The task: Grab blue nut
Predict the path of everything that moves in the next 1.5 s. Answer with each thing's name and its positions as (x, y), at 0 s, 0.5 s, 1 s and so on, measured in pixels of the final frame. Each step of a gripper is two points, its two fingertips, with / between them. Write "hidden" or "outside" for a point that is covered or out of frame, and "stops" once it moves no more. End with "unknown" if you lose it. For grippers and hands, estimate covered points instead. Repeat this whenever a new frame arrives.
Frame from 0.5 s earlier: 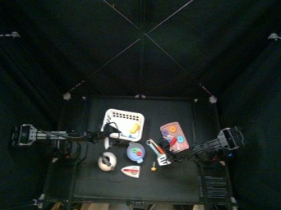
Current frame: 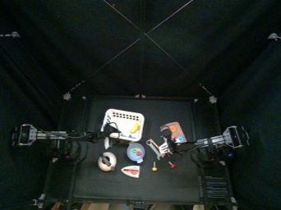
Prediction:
red toy screw: (172, 165) (164, 165) (162, 162) (164, 165)
right gripper: (161, 153)/(159, 148) (162, 149)/(160, 144) stops

